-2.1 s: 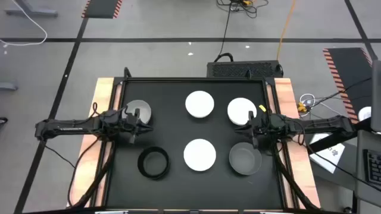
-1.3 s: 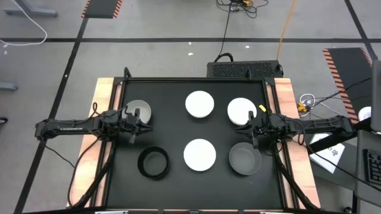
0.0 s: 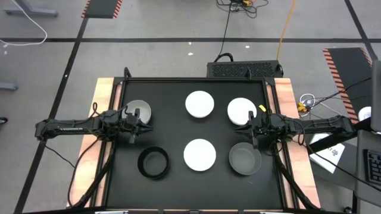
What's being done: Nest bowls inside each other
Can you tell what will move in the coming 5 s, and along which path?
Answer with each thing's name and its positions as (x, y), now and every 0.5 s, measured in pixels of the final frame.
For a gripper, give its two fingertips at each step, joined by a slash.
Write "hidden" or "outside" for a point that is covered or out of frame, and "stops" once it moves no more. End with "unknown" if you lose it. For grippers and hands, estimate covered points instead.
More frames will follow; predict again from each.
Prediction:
right gripper: (235, 130)/(235, 129) (235, 130)/(235, 129) (235, 130)/(235, 129) (235, 130)/(235, 129) (235, 130)/(235, 129) (235, 128)/(235, 127) (236, 126)/(236, 125) (236, 124)/(236, 122) (240, 113)/(241, 111) (246, 96)/(247, 95) (246, 89)/(248, 86)

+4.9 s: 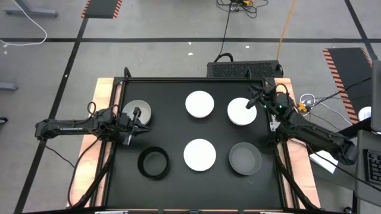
right gripper: (247, 89)/(249, 87) (243, 91)/(246, 84) (243, 96)/(248, 87) (247, 103)/(251, 93) (247, 107)/(253, 99) (248, 110)/(255, 103) (247, 111)/(255, 105) (246, 112)/(254, 106) (246, 112)/(253, 107) stops

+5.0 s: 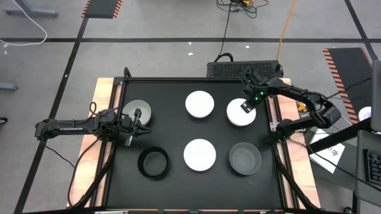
white bowl: (241, 112) (240, 112) (240, 112) (239, 109) (235, 102) (232, 97) (226, 87) (229, 98) (223, 97) (218, 96) (212, 95)
right gripper: (246, 112)/(251, 109) (246, 112)/(250, 110) (246, 112)/(250, 110) (247, 110)/(250, 108) (244, 103)/(247, 101) (242, 98)/(245, 96) (234, 77)/(235, 75) (236, 88)/(237, 86) (230, 87)/(231, 86) (224, 87)/(225, 85) (218, 86)/(219, 84)

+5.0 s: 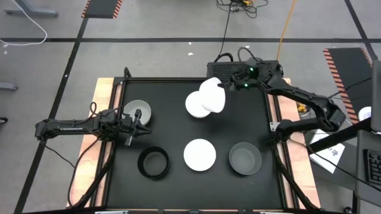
white bowl: (212, 95) (205, 92) (202, 91) (200, 91) (199, 93) (199, 97) (199, 99) (200, 101) (201, 102) stops
right gripper: (218, 86)/(219, 84) (210, 82)/(212, 80) (209, 84)/(211, 82) (208, 86)/(210, 85) (206, 90)/(209, 88) (204, 93)/(207, 92) (204, 96)/(206, 94) (204, 97)/(207, 95) stops

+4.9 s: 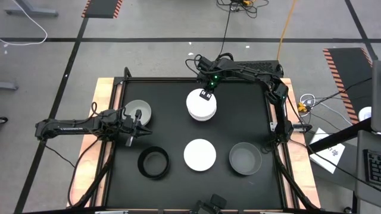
white bowl: (201, 103) (201, 106) (200, 108) (199, 109) (199, 109) (198, 110) (197, 112) (196, 113) stops
white bowl: (201, 107) (201, 108) (199, 109) (199, 112) (199, 112) (198, 113) (198, 114) (197, 115) stops
right gripper: (205, 99)/(207, 97) (204, 102)/(206, 100) (203, 103)/(205, 100) (202, 104)/(205, 102) (202, 104)/(205, 102) (202, 105)/(204, 103) (201, 107)/(203, 104) stops

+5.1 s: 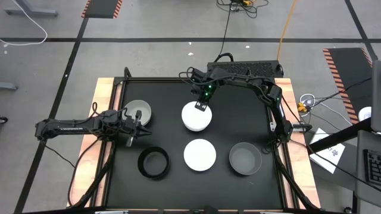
left gripper: (152, 132)/(152, 133) (152, 132)/(152, 133) (152, 132)/(152, 133) (152, 132)/(152, 133) (152, 132)/(152, 133) (152, 130)/(152, 131) (152, 130)/(152, 131) (152, 130)/(152, 131) (152, 130)/(152, 131) (153, 127)/(153, 128) (153, 115)/(153, 116)
right gripper: (200, 110)/(202, 107) (200, 110)/(204, 105) (199, 110)/(204, 102) (204, 104)/(206, 96) (216, 94)/(212, 87) (231, 103)/(232, 100) (230, 111)/(230, 109) (235, 114)/(235, 112) stops

